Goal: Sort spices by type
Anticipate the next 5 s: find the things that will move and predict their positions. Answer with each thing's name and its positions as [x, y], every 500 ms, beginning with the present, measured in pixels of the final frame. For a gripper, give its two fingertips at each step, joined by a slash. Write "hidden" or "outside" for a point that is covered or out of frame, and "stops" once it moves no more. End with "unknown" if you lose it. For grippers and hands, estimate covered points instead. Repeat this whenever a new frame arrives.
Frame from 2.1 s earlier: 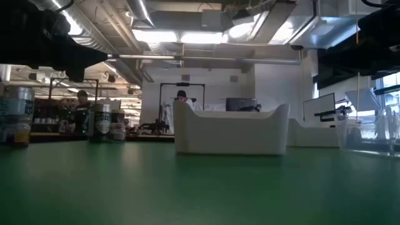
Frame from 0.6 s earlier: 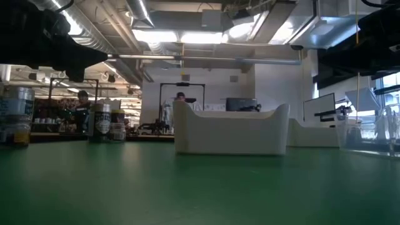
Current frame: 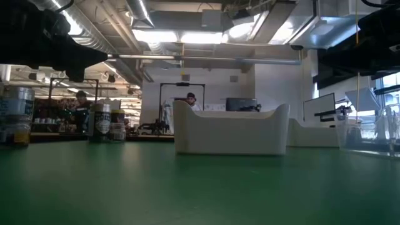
robot's left gripper: [107, 57]/[107, 57] [107, 57]/[107, 57] [104, 21]/[104, 21] [105, 10]/[105, 10] outside outside [103, 1]/[103, 1] outside stops
robot's right gripper: [321, 62]/[319, 63] [320, 58]/[318, 58] [324, 30]/[322, 32] outside outside outside outside outside outside outside outside

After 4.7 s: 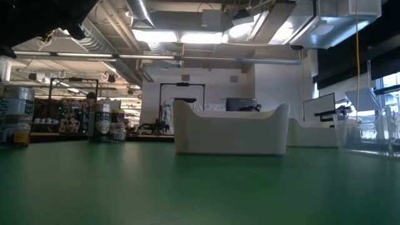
dark spice jar with yellow lid: hidden hidden hidden hidden [353, 30] [359, 62] [366, 95] [368, 118] [366, 124] stops
robot's left gripper: outside outside outside outside outside outside outside outside outside [107, 12]/[106, 5] [119, 29]/[127, 26]
robot's right gripper: outside outside outside outside [353, 21]/[363, 29] [358, 60]/[369, 62] [373, 95]/[385, 92] [364, 113]/[375, 109] [362, 87]/[374, 85] [275, 49]/[283, 54] [255, 62]/[260, 66]

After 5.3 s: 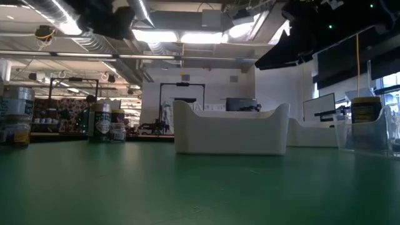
silver-lidded spice jar with dark label: [102, 123] [102, 123] [102, 123] [102, 123] [102, 123] [101, 122] [104, 121] [108, 122] [108, 123] [109, 123] [113, 122]
robot's left gripper: [125, 40]/[134, 40] [125, 70]/[134, 70] [120, 74]/[129, 75] [110, 76]/[123, 78] [105, 82]/[124, 84] [99, 105]/[118, 108] [95, 109]/[114, 114] [102, 105]/[120, 108] [102, 105]/[120, 107] [101, 116]/[119, 118] [112, 115]/[123, 116]

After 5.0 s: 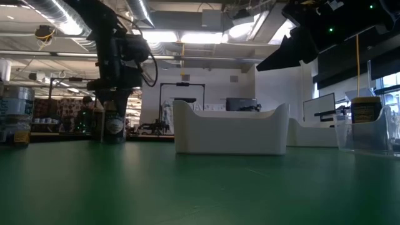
silver-lidded spice jar with dark label: [113, 122] [144, 108] [176, 94] [196, 96] [195, 123] stops
robot's left gripper: [112, 115]/[123, 116] [155, 87]/[167, 82] [188, 71]/[199, 66] [192, 95]/[203, 93] [191, 118]/[202, 118] [194, 114]/[205, 114] [193, 114]/[207, 113] [194, 100]/[208, 98] [179, 75]/[191, 73] [169, 30]/[181, 22] outside
robot's right gripper: [256, 70]/[259, 68] [256, 70]/[259, 69] [251, 59]/[254, 58] stops

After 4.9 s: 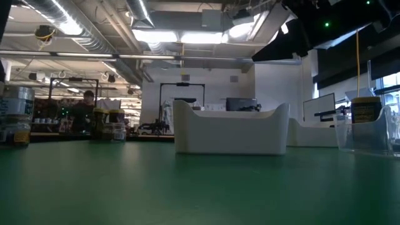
robot's left gripper: outside [145, 1]/outside [92, 36]/[109, 30] [51, 66]/[68, 67] [47, 74]/[54, 75] [57, 75]/[57, 75] [70, 66]/[70, 66] [38, 78]/[38, 78] [20, 85]/[20, 85] [15, 89]/[15, 89] [44, 89]/[44, 89]
robot's right gripper: [251, 60]/[256, 59] [252, 59]/[259, 57] [251, 57]/[257, 57] [251, 57]/[257, 57] [250, 55]/[256, 55] [250, 55]/[256, 55] [249, 52]/[255, 53] stops

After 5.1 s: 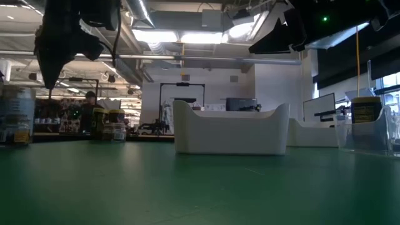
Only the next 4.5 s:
robot's left gripper: [49, 89]/[49, 89] [69, 82]/[69, 82] [129, 71]/[130, 71] [127, 77]/[131, 70] [65, 58]/[66, 52] [46, 62]/[44, 54] [47, 66]/[48, 60] [35, 79]/[30, 76] [17, 88]/[16, 91] [19, 93]/[16, 96]

